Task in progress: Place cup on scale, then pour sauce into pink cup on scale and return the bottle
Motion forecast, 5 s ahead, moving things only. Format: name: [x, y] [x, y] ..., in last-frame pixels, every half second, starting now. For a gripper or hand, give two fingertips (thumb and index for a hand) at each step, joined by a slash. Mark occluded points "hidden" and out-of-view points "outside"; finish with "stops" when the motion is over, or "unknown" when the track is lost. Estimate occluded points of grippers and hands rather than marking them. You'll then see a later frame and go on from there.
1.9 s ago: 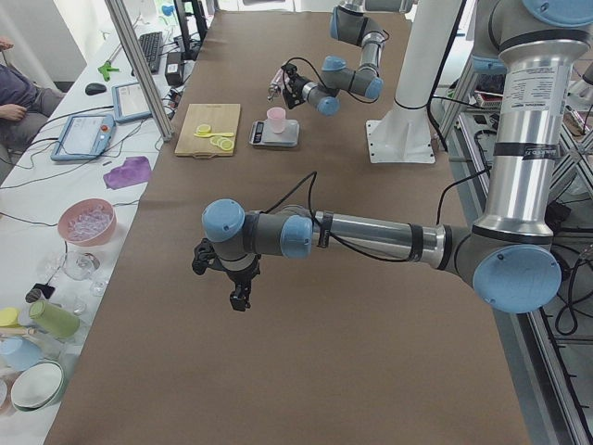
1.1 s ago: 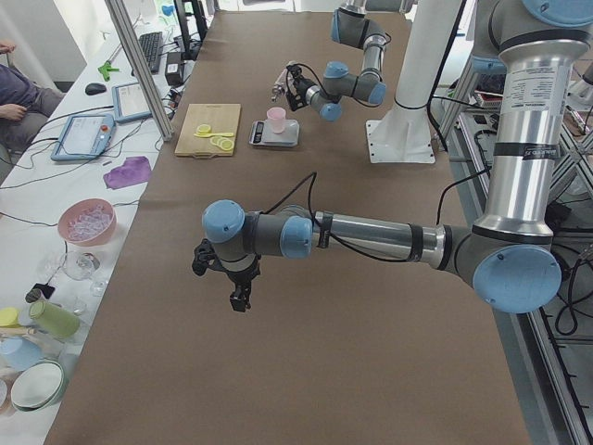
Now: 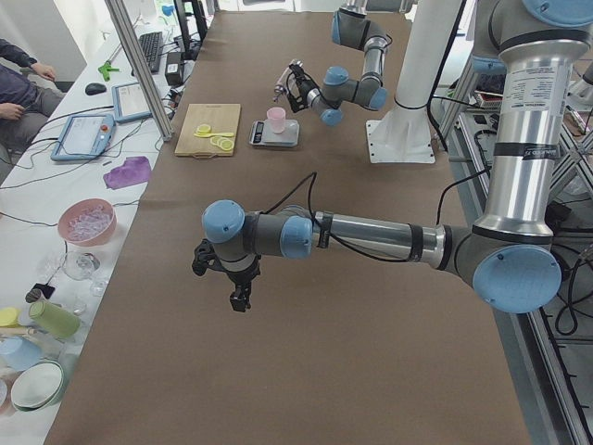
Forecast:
hand on the right: [48, 78]/[55, 79] [34, 70]/[40, 70] [21, 61]/[26, 61] [18, 60]/[24, 59] [27, 65]/[33, 64] [35, 70]/[41, 68] [31, 66]/[37, 63] [23, 60]/[29, 55] [26, 61]/[32, 56] [34, 68]/[40, 65] [42, 75]/[48, 74]

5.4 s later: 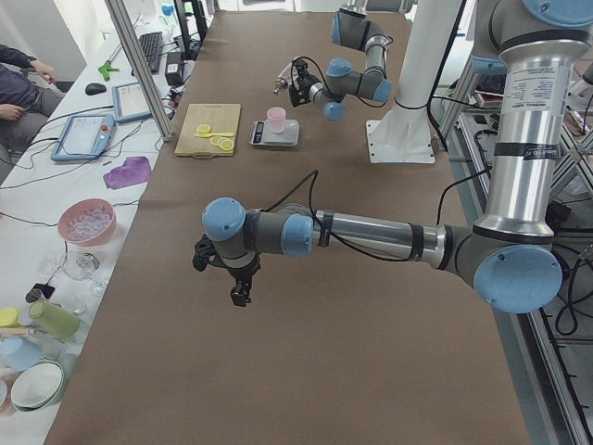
clear glass sauce bottle: [285, 74] [279, 66] [274, 58] [269, 50] [265, 47] [262, 47] [261, 51] [261, 55] stops
hand on the right: [48, 80]/[55, 81] [48, 80]/[55, 80] [41, 75]/[48, 75] [29, 68]/[36, 67] outside outside outside outside outside outside outside
robot's right gripper: [294, 76]/[293, 63] [288, 69]/[286, 55] [283, 62]/[281, 47] [273, 60]/[272, 44] [270, 60]/[268, 45] [266, 60]/[265, 47] [265, 62]/[264, 52] [262, 72]/[261, 64] [259, 75]/[258, 67] [261, 71]/[260, 64] [262, 69]/[262, 62]

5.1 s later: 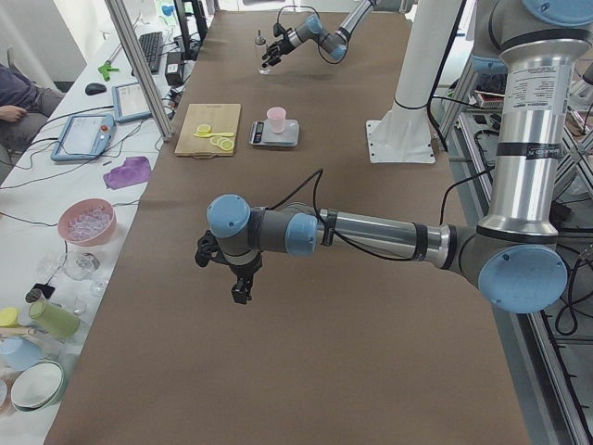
robot's right gripper: [262, 69]/[262, 62] [262, 69]/[262, 62] [262, 70]/[262, 63] [263, 71]/[263, 64] [263, 71]/[263, 64] [263, 71]/[264, 63] [264, 72]/[265, 62] [265, 71]/[266, 62] [271, 69]/[271, 61] [280, 63]/[280, 55] [287, 59]/[287, 51]

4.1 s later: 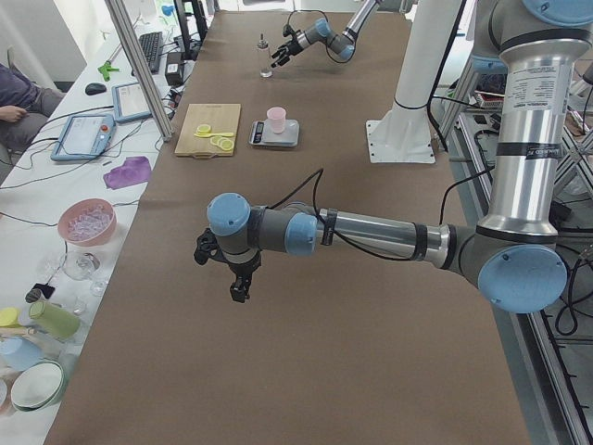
robot's left gripper: [246, 297]/[257, 267] [246, 296]/[257, 266] [245, 294]/[257, 264] [245, 293]/[257, 264] [245, 293]/[257, 264] [246, 295]/[257, 265] [246, 297]/[257, 267] [246, 300]/[256, 269] [245, 305]/[255, 274] [244, 318]/[256, 287] [245, 321]/[256, 290]
robot's right gripper: [272, 69]/[273, 61] [283, 61]/[282, 53] [289, 56]/[288, 48] [289, 36]/[287, 28] [280, 17]/[278, 10] [269, 15]/[267, 7] [270, 11]/[267, 3] [286, 15]/[284, 7] [288, 15]/[286, 7] [289, 16]/[287, 9] [297, 10]/[293, 3]

